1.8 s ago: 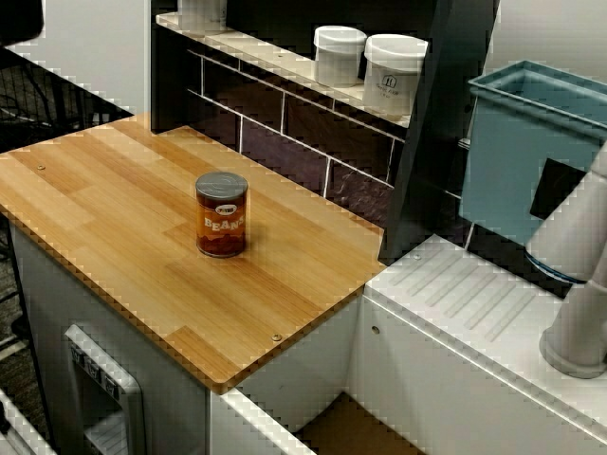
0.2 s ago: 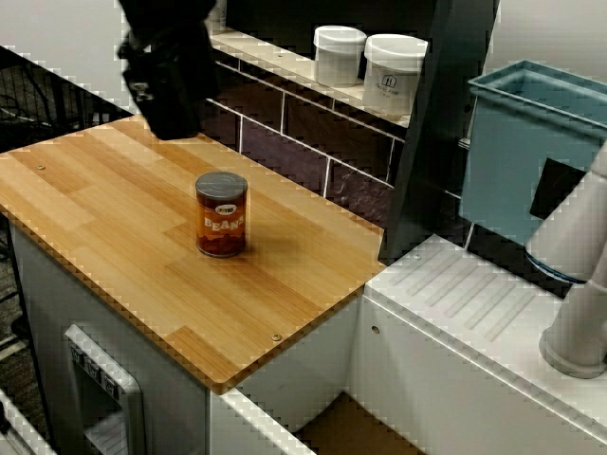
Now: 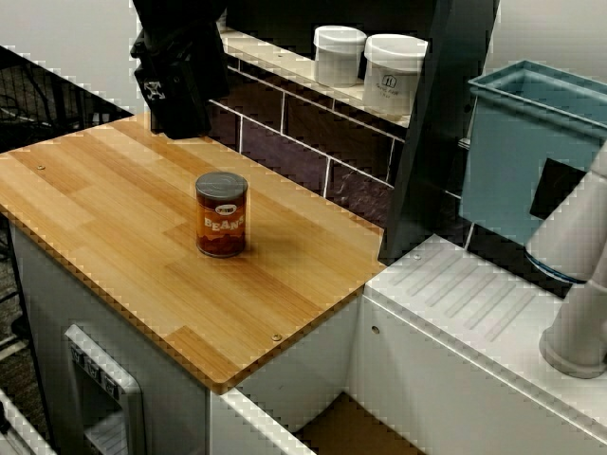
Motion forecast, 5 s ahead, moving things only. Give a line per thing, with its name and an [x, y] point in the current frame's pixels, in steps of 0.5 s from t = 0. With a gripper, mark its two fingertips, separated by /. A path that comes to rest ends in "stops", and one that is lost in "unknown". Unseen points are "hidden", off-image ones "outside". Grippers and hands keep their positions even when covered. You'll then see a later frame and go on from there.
orange can of beans: [222, 214] [222, 214] [222, 214] [222, 214] [222, 214] [222, 214] [218, 211] [214, 208] stops
black robot gripper: [190, 137]/[209, 101] [190, 137]/[209, 101] [238, 184]/[266, 139] [248, 223]/[279, 183] [242, 228]/[275, 193] [235, 223]/[268, 191] [219, 209]/[250, 176] [199, 193]/[230, 160] [199, 191]/[228, 157] [226, 211]/[255, 175] [242, 225]/[271, 191]

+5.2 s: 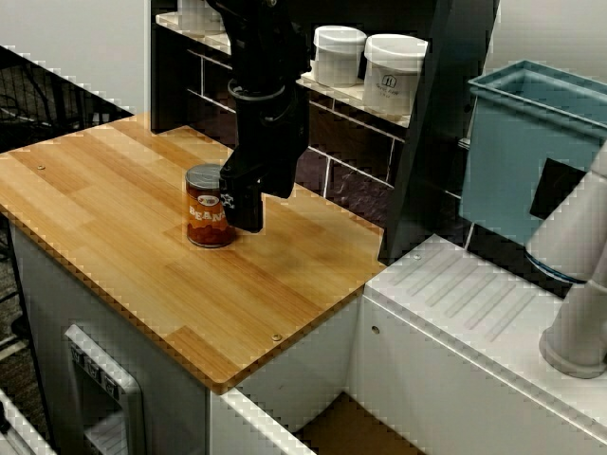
orange can of beans: [211, 206] [211, 206] [211, 206] [207, 203] [183, 191] [150, 179] [130, 164] [126, 157] stops
black robot gripper: [248, 230]/[276, 196] [248, 236]/[276, 202] [249, 264]/[278, 232] [228, 242]/[257, 212] [190, 228]/[221, 200] [158, 218]/[191, 191] [139, 202]/[170, 179] [138, 186]/[168, 167] [141, 176]/[171, 159] [127, 151]/[146, 134] [113, 126]/[122, 108]

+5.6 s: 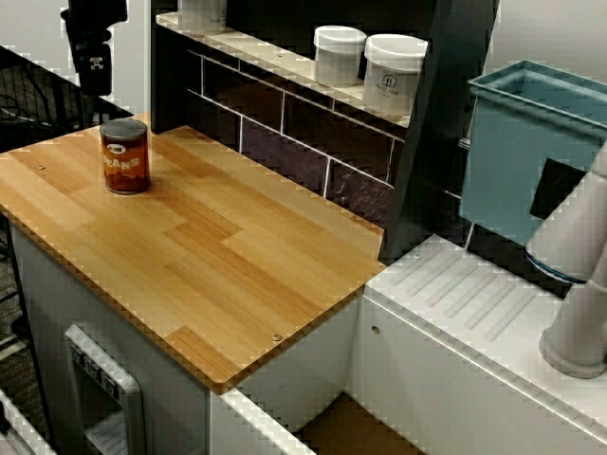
orange can of beans: [125, 156] [125, 156] [125, 156] [129, 161] [137, 168] [142, 171] [147, 174] [153, 177] [154, 178] [157, 186] [163, 193]
black robot gripper: [97, 96]/[93, 78] [81, 109]/[75, 90] [82, 125]/[71, 107] [99, 143]/[84, 124] [111, 158]/[95, 137] [112, 154]/[99, 132] [114, 149]/[103, 127] [115, 144]/[107, 122] [133, 153]/[122, 130] [149, 168]/[136, 145] [145, 169]/[138, 145]

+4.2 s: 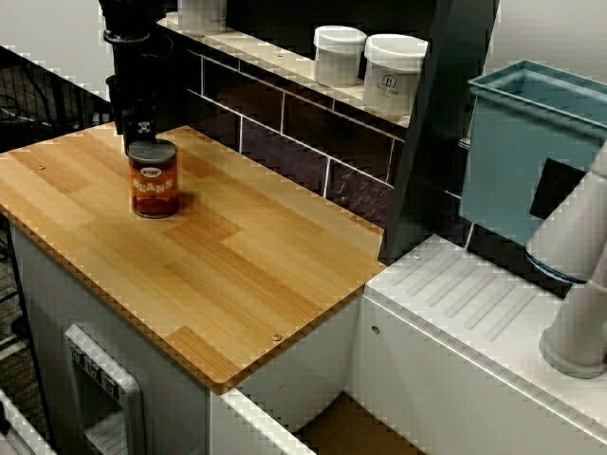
orange can of beans: [154, 178] [159, 190] [166, 196] [173, 202] [175, 203] [175, 203] [179, 204] [188, 207] [202, 213] [227, 222] [246, 233]
black robot gripper: [141, 157]/[129, 135] [150, 171]/[138, 148] [142, 168]/[137, 143] [134, 165]/[136, 138] [133, 174]/[146, 147] [133, 185]/[159, 161] [138, 192]/[172, 170] [149, 203]/[181, 177] [166, 216]/[194, 184] [193, 226]/[216, 191] [209, 237]/[232, 200]

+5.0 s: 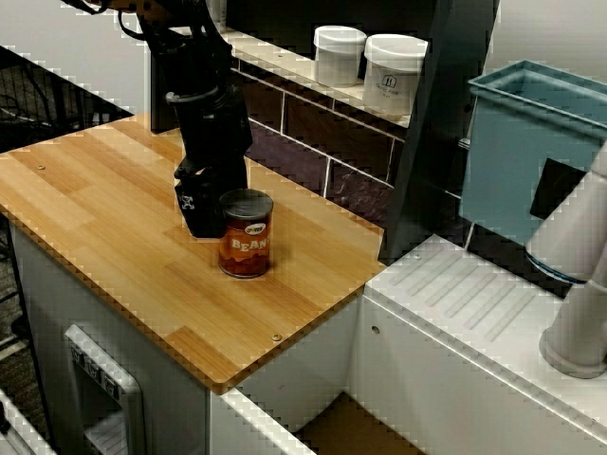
orange can of beans: [246, 233] [246, 232] [247, 232] [247, 232] [247, 232] [247, 232] [239, 231] [218, 227] [192, 220] [168, 205] [148, 188]
black robot gripper: [209, 237]/[232, 200] [204, 216]/[227, 188] [202, 198]/[226, 171] [211, 188]/[235, 163] [239, 209]/[261, 180] [269, 236]/[289, 203] [272, 249]/[293, 215] [234, 241]/[261, 211] [200, 233]/[230, 208] [171, 212]/[207, 188] [147, 187]/[185, 164]

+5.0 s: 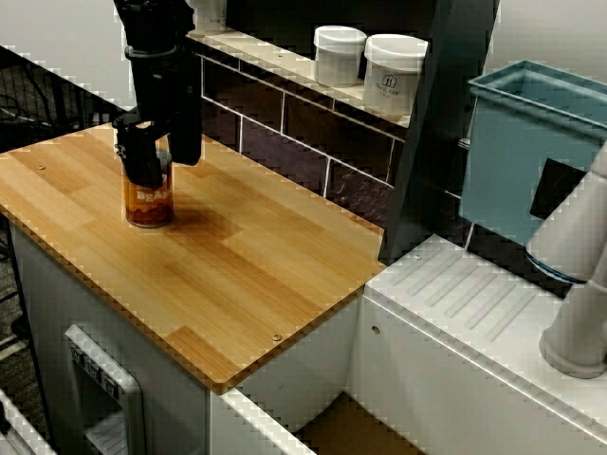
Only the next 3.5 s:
orange can of beans: [148, 188] [146, 173] [135, 173] [133, 173] [132, 173] [132, 173] [137, 176] [151, 185]
black robot gripper: [147, 187]/[185, 164] [147, 169]/[180, 149] [138, 167]/[170, 148] [119, 131]/[141, 112] [96, 113]/[107, 93] [78, 125]/[74, 103] [102, 146]/[87, 125] [126, 162]/[106, 138]

